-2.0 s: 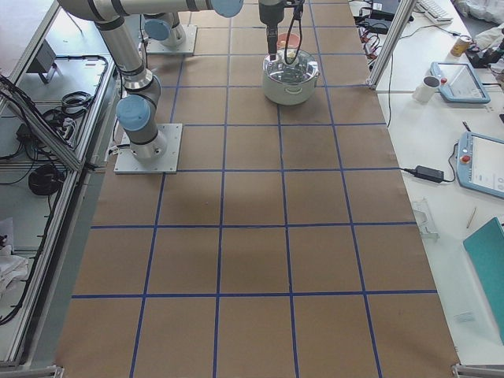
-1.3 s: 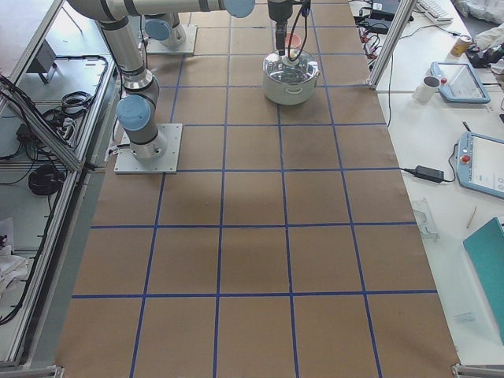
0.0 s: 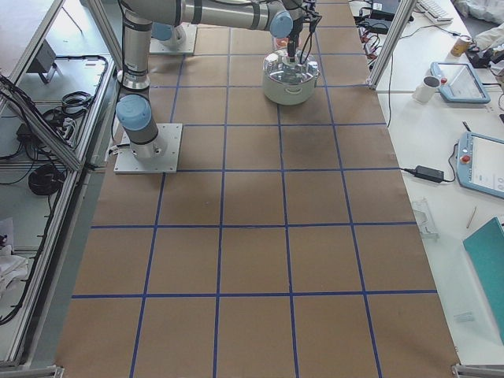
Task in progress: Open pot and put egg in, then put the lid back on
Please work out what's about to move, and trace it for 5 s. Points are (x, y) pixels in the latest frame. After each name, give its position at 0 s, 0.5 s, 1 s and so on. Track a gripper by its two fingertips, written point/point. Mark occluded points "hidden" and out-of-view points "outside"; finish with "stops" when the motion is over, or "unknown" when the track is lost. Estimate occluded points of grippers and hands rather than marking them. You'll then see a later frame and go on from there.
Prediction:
glass pot lid: (291, 67) (291, 66) (291, 63) (291, 60) (291, 68) (290, 80) (289, 92) (288, 107) (286, 112) stops
robot's left gripper: (285, 29)/(286, 39) (285, 32)/(286, 42) (285, 37)/(287, 46) (284, 41)/(286, 50) (282, 47)/(283, 52) (285, 41)/(285, 45) (287, 32)/(288, 36) (290, 56)/(291, 60) (286, 77)/(287, 81) (287, 80)/(287, 85) (288, 67)/(288, 76)
robot's right gripper: (295, 48)/(292, 62) (291, 51)/(289, 64) (289, 56)/(288, 63) (290, 49)/(289, 56) (293, 55)/(292, 63) (292, 67)/(292, 76) (289, 79)/(290, 88) (287, 93)/(290, 103) (284, 99)/(287, 110) stops

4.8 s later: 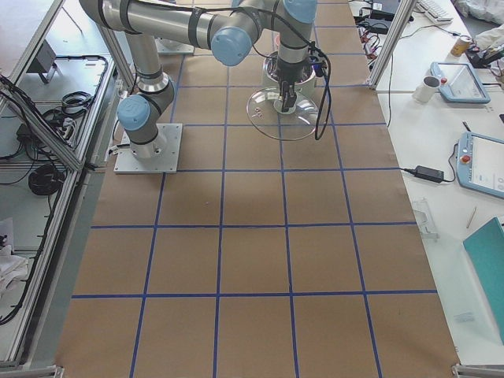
glass pot lid: (283, 113) (283, 112) (283, 110) (285, 101) (290, 85) (295, 68) (295, 61) (294, 59) stops
robot's left gripper: (288, 74)/(288, 82) (285, 61)/(286, 69) (274, 34)/(275, 43) outside/(267, 6) outside outside outside outside outside outside outside
robot's right gripper: (283, 100)/(285, 111) (283, 100)/(285, 111) (283, 98)/(285, 108) (283, 93)/(284, 104) (284, 83)/(285, 93) (294, 55)/(294, 64) (296, 42)/(296, 50) (294, 43)/(292, 51) (293, 48)/(291, 56) stops

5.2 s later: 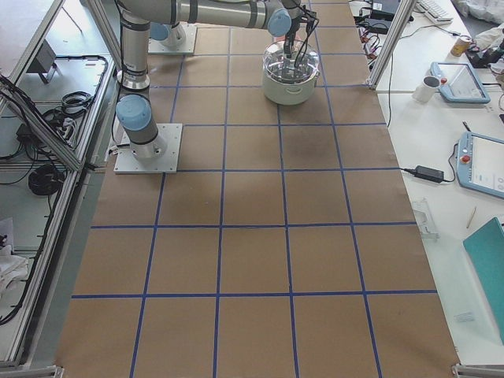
robot's right gripper: (291, 49)/(289, 57) (290, 48)/(288, 56) (290, 49)/(287, 57) (289, 51)/(287, 59) (289, 52)/(286, 60) (289, 52)/(287, 60) (289, 51)/(287, 61) (293, 49)/(290, 61) (290, 50)/(287, 62) (275, 42)/(274, 56) (273, 42)/(273, 56)

